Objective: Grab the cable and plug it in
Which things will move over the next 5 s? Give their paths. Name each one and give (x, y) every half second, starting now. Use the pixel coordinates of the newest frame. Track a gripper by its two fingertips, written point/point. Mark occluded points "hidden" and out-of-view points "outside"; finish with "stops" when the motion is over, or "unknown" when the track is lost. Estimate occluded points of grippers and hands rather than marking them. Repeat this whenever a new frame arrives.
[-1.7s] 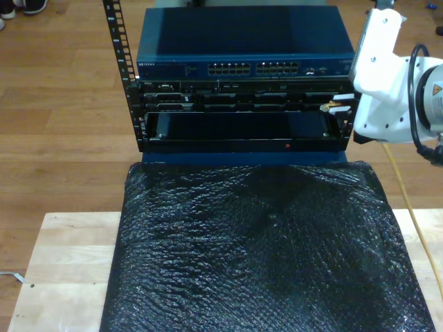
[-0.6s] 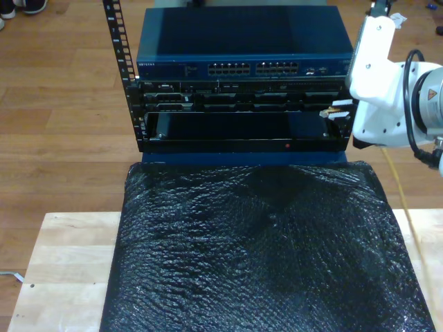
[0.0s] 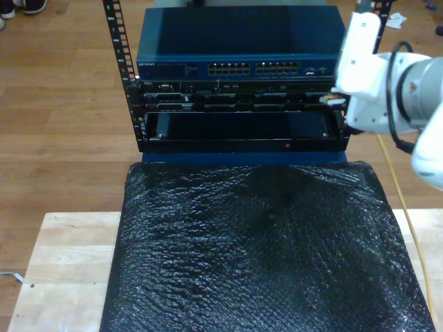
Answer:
yellow ethernet cable: (396, 183) (389, 184) (382, 186) (378, 190) (374, 193) (367, 185) (361, 181) (363, 182) stops
robot's right gripper: (341, 102)/(343, 96) (319, 87)/(320, 81) (318, 84)/(319, 78) (311, 96)/(312, 91) (301, 103)/(302, 98) (294, 85)/(293, 80) (283, 80)/(282, 75) (291, 79)/(290, 74) (295, 69)/(295, 64) (298, 71)/(298, 67) (312, 77)/(312, 74)

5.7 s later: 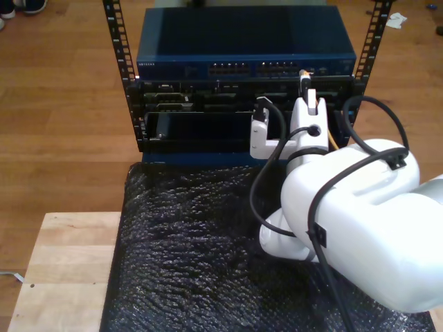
robot's right gripper: (306, 86)/(307, 83) (302, 82)/(303, 78) (308, 83)/(309, 79) (305, 81)/(306, 78) (302, 82)/(303, 78) stops

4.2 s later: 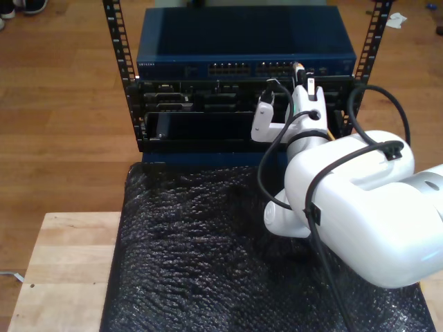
robot's right gripper: (301, 77)/(302, 74) (301, 78)/(302, 74) (300, 79)/(301, 76) (300, 78)/(301, 75) (300, 77)/(301, 74) (299, 78)/(300, 75) (300, 77)/(301, 74) (296, 77)/(297, 74) (296, 74)/(297, 70) (295, 74)/(296, 70) (292, 82)/(294, 72)

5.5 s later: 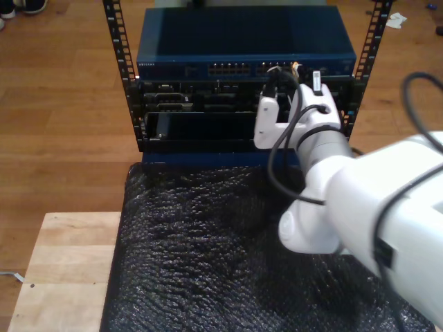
robot's right gripper: (298, 97)/(302, 75) (349, 105)/(355, 69) outside outside outside outside outside outside outside stops

